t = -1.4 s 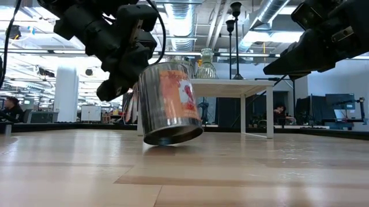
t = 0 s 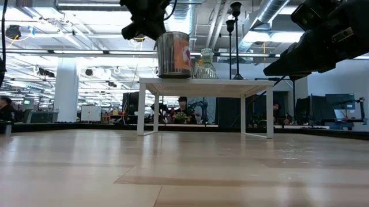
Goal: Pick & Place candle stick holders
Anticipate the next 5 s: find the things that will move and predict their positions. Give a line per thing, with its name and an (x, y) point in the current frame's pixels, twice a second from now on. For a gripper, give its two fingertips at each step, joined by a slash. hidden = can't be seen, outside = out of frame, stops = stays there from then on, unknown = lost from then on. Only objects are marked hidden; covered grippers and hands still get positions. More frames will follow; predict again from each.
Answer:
metal can with orange label: (174, 55) (171, 62) stops
left gripper: (161, 44)/(165, 43) (160, 52)/(164, 50) (165, 48)/(169, 46) (172, 44)/(176, 42) (150, 30)/(154, 28) (127, 17)/(131, 15) (105, 3)/(108, 1) outside (134, 19)/(137, 20) (121, 17)/(124, 19) (86, 6)/(89, 6)

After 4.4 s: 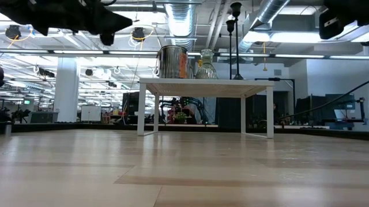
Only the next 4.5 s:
left gripper: (130, 21)/(133, 23) (84, 1)/(88, 1) (91, 29)/(94, 31) (94, 59)/(97, 61) (93, 67)/(97, 69) (91, 80)/(95, 86) (91, 79)/(94, 86) (95, 37)/(97, 39) (95, 35)/(98, 37) (97, 42)/(100, 44)

